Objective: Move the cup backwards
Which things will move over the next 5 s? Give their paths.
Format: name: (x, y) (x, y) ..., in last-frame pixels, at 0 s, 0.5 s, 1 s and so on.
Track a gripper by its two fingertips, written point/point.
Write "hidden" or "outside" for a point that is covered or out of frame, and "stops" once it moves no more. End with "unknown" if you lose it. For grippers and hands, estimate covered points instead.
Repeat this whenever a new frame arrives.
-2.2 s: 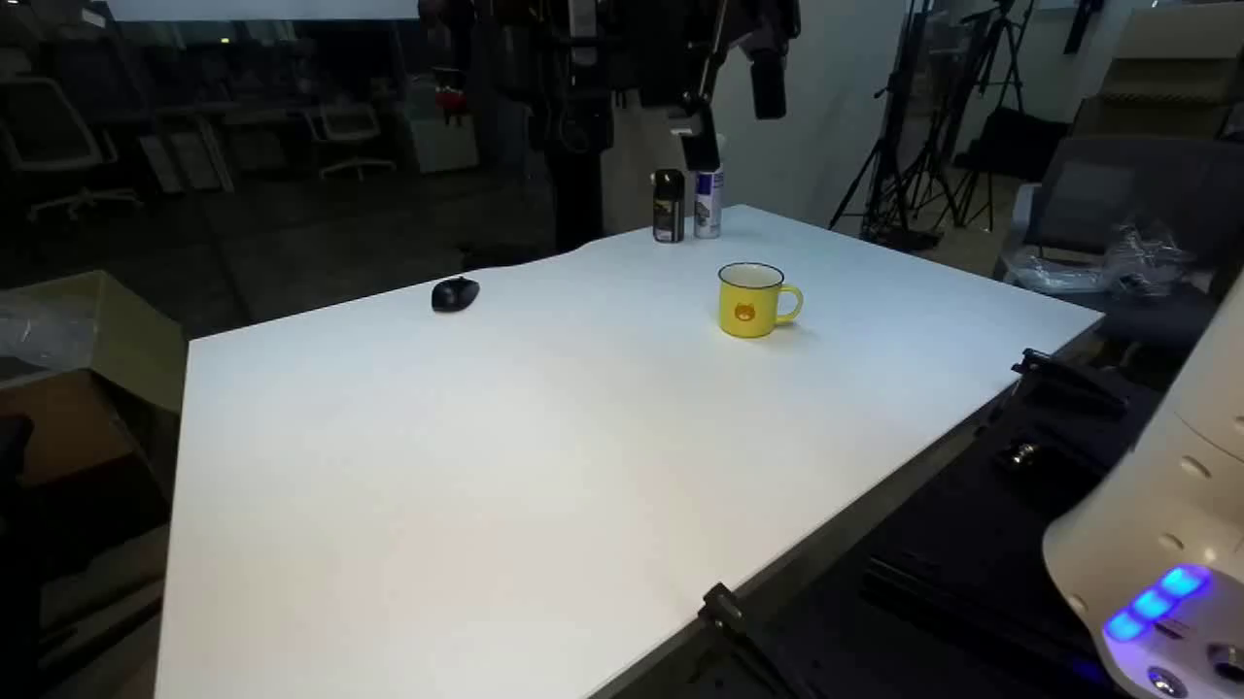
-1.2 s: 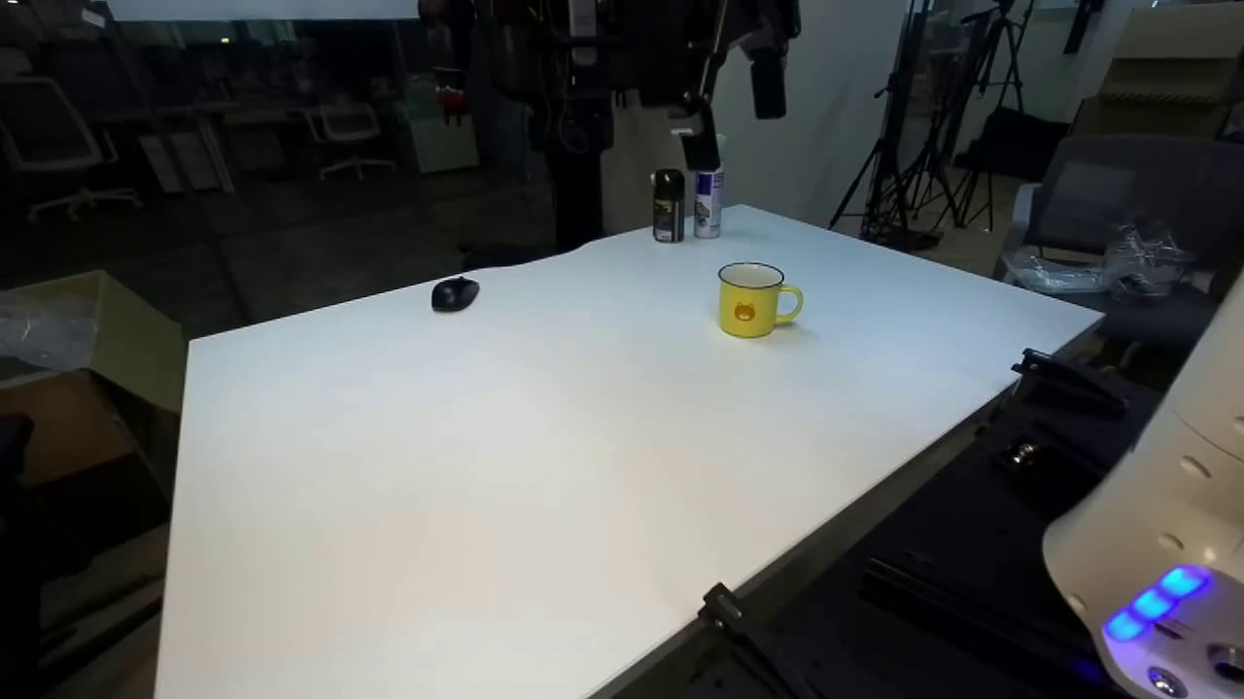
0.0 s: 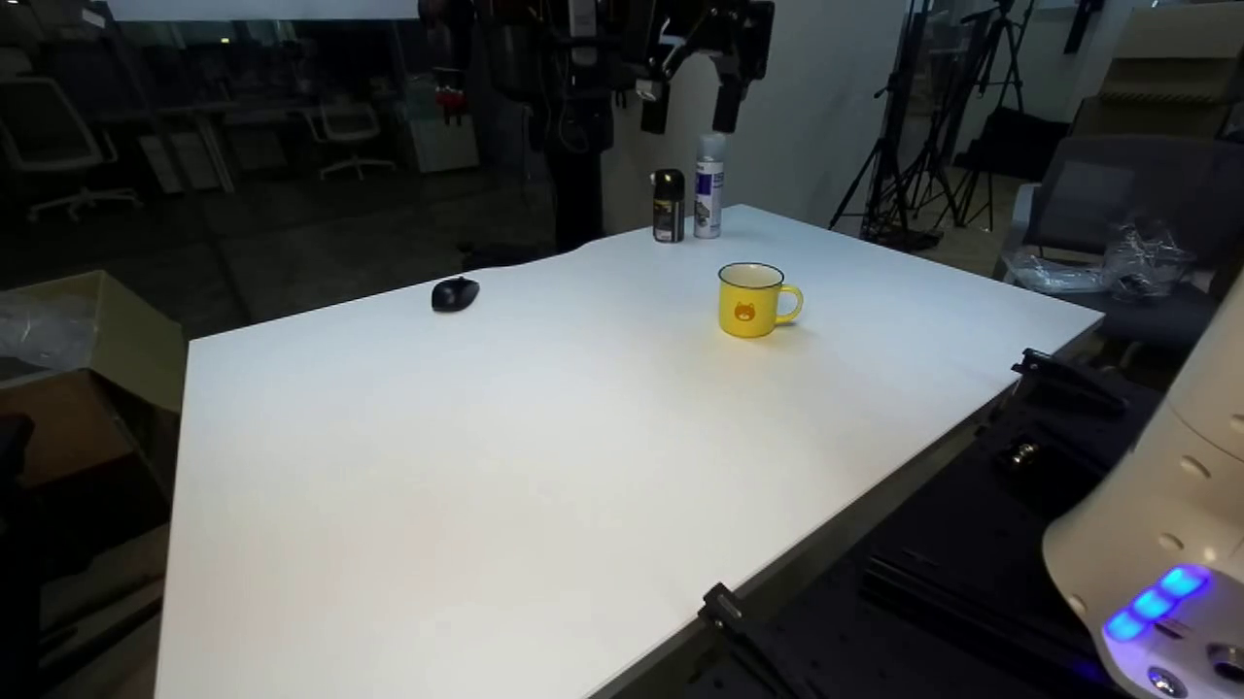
gripper: (719, 130)/(654, 132) (765, 144)/(703, 145) (775, 180)/(716, 183) (773, 199)/(716, 201) (762, 230)/(709, 234) (750, 247)/(698, 253) (721, 265)/(670, 271) (709, 273)/(659, 279) (710, 271)/(658, 277) (718, 235)/(663, 239) (739, 249)/(678, 252)

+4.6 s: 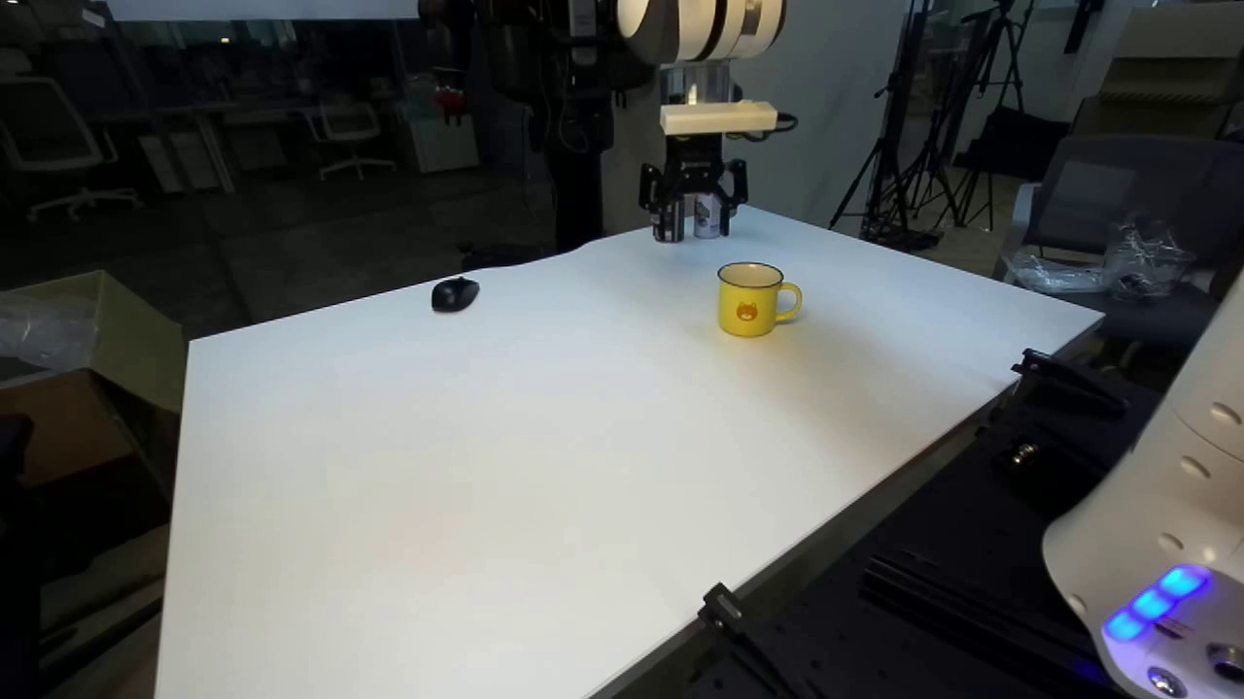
gripper: (722, 234)/(665, 238) (743, 251)/(681, 253) (772, 263)/(712, 261) (793, 266)/(736, 263) (780, 263)/(724, 262) (743, 253)/(690, 255) (729, 262)/(677, 264) (725, 265)/(671, 265) (724, 289)/(668, 286) (729, 296)/(672, 292) (728, 293)/(686, 289)

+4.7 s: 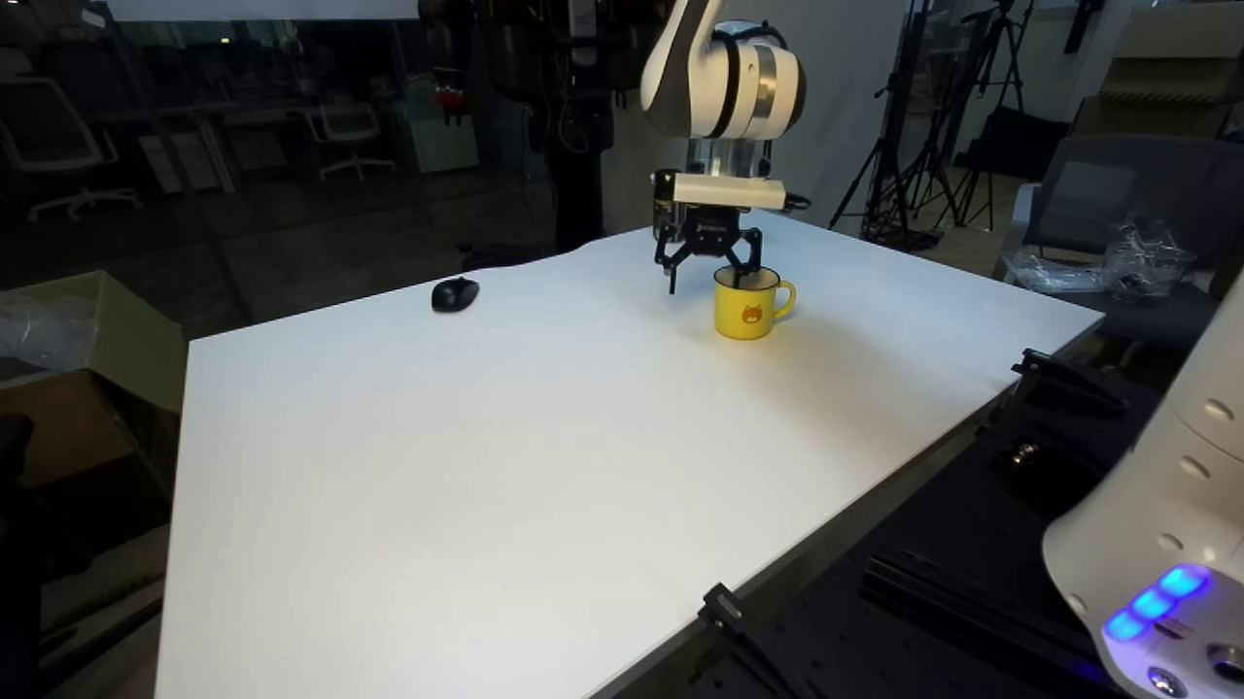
yellow mug: (750, 301) (747, 300) (743, 298) (739, 297) (729, 297) (714, 294) (685, 285) (657, 275) (640, 271) stops
gripper: (731, 296)/(675, 291) (725, 291)/(697, 288) (715, 289)/(708, 289) (712, 290)/(705, 289) (711, 290)/(705, 289) (682, 292)/(676, 291) (643, 283)/(637, 284) (620, 272)/(614, 273) (617, 270)/(611, 270) (623, 262)/(592, 265) (624, 240)/(574, 244)

